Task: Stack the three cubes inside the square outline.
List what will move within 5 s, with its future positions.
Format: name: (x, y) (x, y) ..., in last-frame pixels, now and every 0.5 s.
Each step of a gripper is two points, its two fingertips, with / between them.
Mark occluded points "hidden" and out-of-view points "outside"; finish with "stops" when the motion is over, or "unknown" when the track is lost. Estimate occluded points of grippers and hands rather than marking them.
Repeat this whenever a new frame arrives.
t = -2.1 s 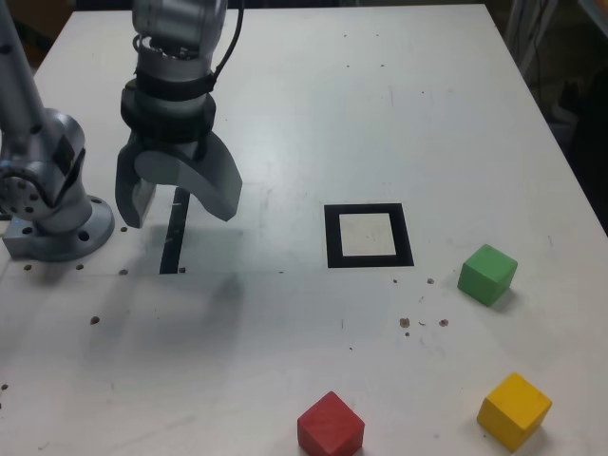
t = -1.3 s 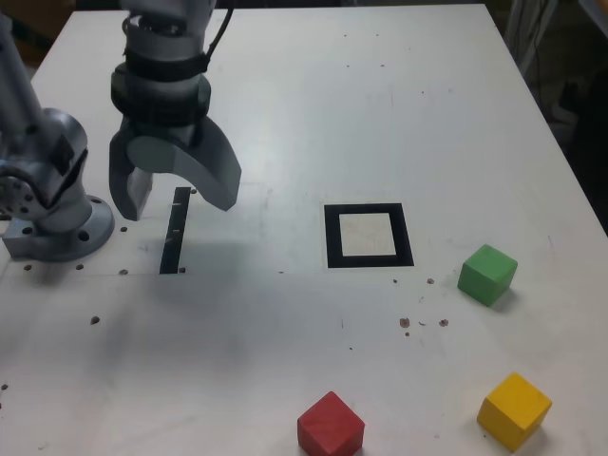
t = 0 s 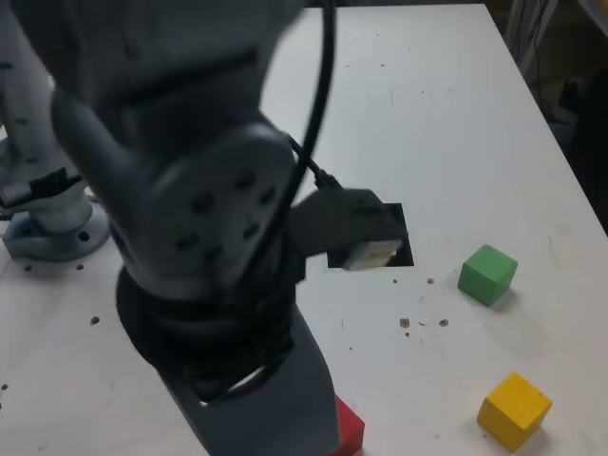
red cube: (331, 426) (331, 426) hidden hidden hidden hidden (330, 218) (343, 219) (356, 220) (369, 221) (367, 223)
gripper: outside/(223, 379) outside/(258, 369) outside/(280, 395) outside/(304, 409) (333, 454)/(303, 414) (319, 431)/(304, 411) (331, 230)/(315, 221) (344, 196)/(329, 193) (371, 224)/(356, 221) (368, 232)/(350, 228) (416, 246)/(346, 229)

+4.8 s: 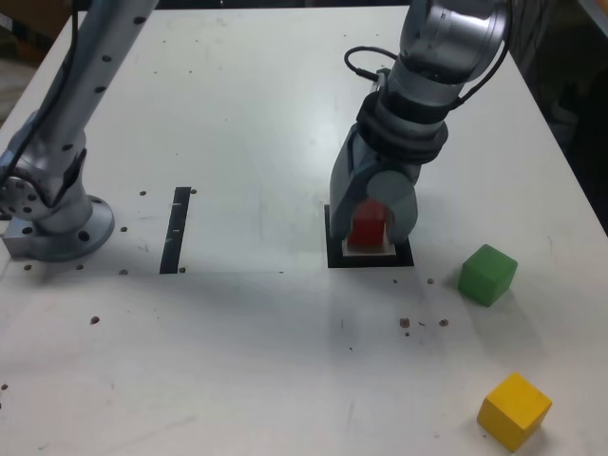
yellow cube: (514, 411) (514, 411) (514, 411) (514, 411) (514, 411) (514, 411) (514, 411) (502, 396) (452, 296) (380, 152) (375, 160)
gripper: (386, 238)/(347, 230) (418, 234)/(342, 215) (461, 205)/(377, 181) (518, 295)/(417, 240) (576, 453)/(476, 367) outside/(469, 420) (514, 439)/(493, 419) (500, 437)/(488, 425) (444, 327)/(433, 316) (359, 169)/(346, 163) (375, 189)/(362, 188)

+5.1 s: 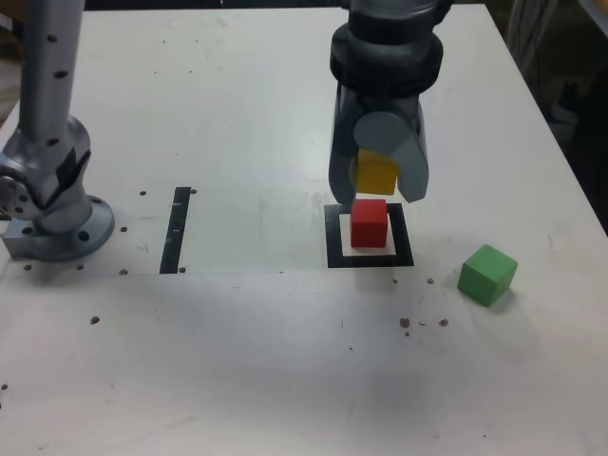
yellow cube: (377, 169) (371, 181) (368, 191) (372, 197) stops
gripper: (376, 192)/(362, 191) (369, 203)/(356, 202) (367, 213)/(354, 212) (373, 219)/(358, 218) (406, 226)/(358, 222) (430, 228)/(348, 220) (407, 169)/(319, 156) (493, 191)/(393, 167) (553, 246)/(459, 201) (527, 298)/(455, 244) (498, 298)/(460, 267)

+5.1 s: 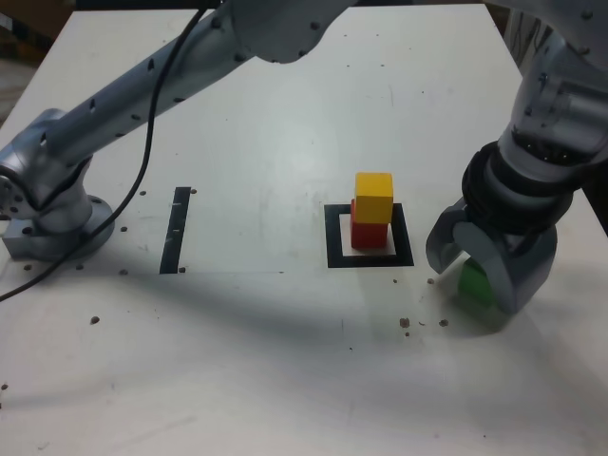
green cube: (487, 275) (485, 275) (458, 225) (431, 176) (396, 147) (370, 153) (370, 164) stops
gripper: (490, 292)/(460, 269) (471, 282)/(467, 279) (481, 273)/(481, 273) (465, 185)/(465, 185) (367, 151)/(367, 151) (352, 161)/(352, 161) (354, 177)/(353, 177) (368, 185)/(352, 181) (430, 198)/(353, 180) (440, 172)/(350, 156) (393, 149)/(299, 132)

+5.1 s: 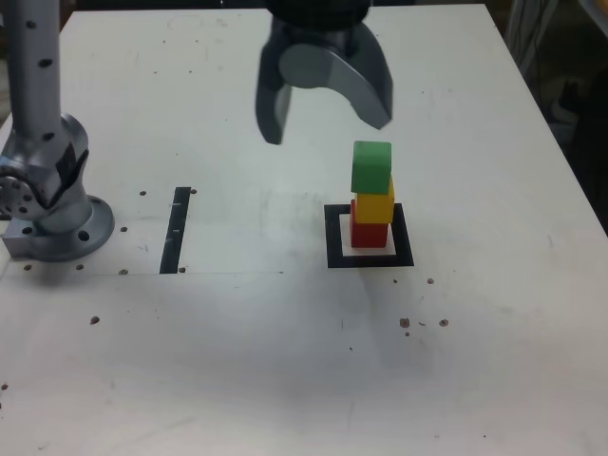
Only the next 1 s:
gripper: (376, 144)/(281, 127) (287, 185)/(200, 163) (261, 209)/(179, 189)

